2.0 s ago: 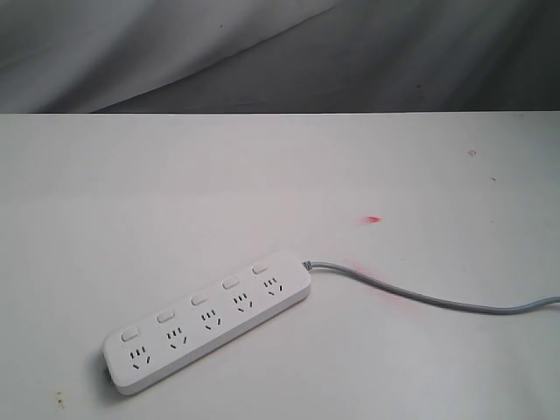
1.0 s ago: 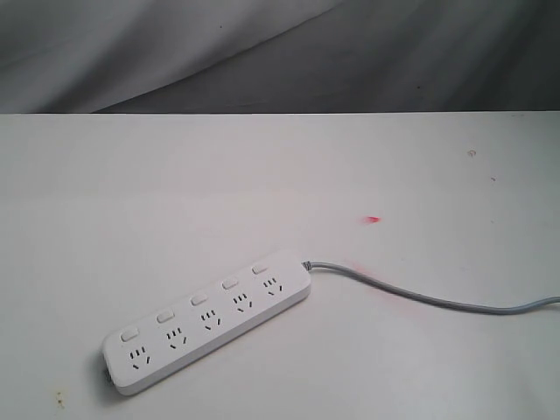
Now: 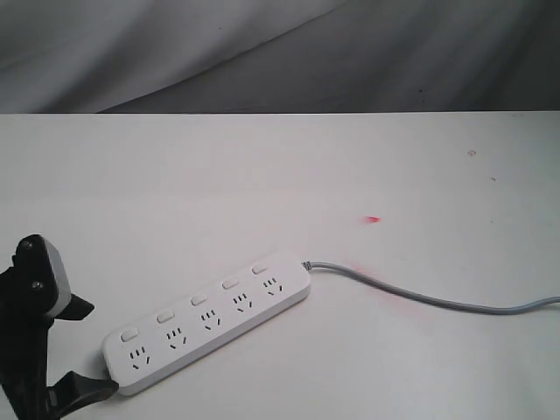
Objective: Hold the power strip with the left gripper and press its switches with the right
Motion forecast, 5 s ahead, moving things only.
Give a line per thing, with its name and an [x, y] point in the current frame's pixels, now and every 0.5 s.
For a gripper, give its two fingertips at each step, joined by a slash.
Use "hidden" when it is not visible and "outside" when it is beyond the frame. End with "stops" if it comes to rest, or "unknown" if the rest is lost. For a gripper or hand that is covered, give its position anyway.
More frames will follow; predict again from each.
left gripper: [95, 307]/[118, 386] [107, 320]/[128, 395] [123, 323]/[142, 394] [122, 323]/[142, 384] stops

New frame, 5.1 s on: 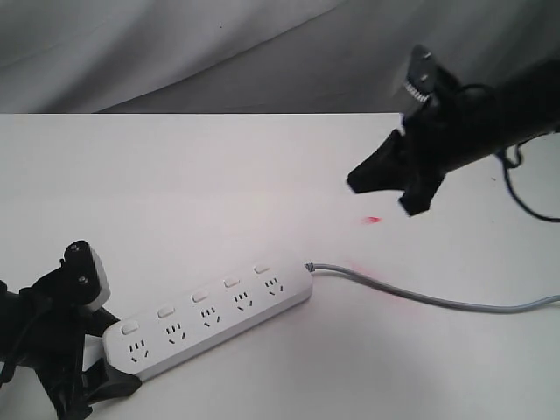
right gripper: [347, 180]/[353, 189] [275, 217]/[281, 224] [202, 254]/[210, 260] [141, 288]/[149, 292] [122, 311]/[130, 315] [113, 323]/[120, 328] [113, 317]/[121, 322] [110, 310]/[117, 315] [117, 304]/[124, 309] [137, 294]/[145, 298] [151, 298]/[159, 302]

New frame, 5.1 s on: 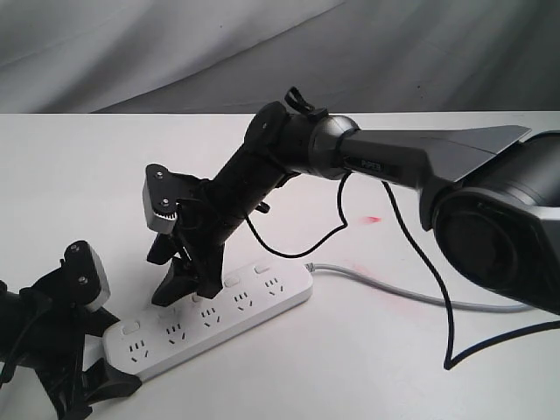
right gripper: [152, 302]/[160, 305] [145, 310]/[153, 314] [146, 310]/[155, 314] [153, 308]/[161, 312] [166, 281]/[174, 285] [182, 272]/[190, 277] [185, 285]/[193, 290] [180, 277]/[188, 282] [182, 288]/[190, 292] [182, 300]/[190, 304] [198, 277]/[206, 281]

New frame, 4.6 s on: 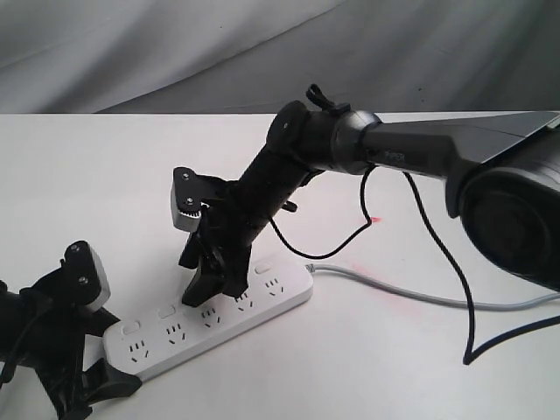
right gripper: [182, 302]/[190, 306] [203, 267]/[211, 272] [218, 256]/[225, 260] [219, 271]/[227, 276] [212, 260]/[220, 265] [215, 247]/[222, 252] [237, 241]/[245, 246] [248, 244]/[256, 249] [247, 258]/[255, 264] [257, 229]/[265, 235] [282, 136]/[291, 143]

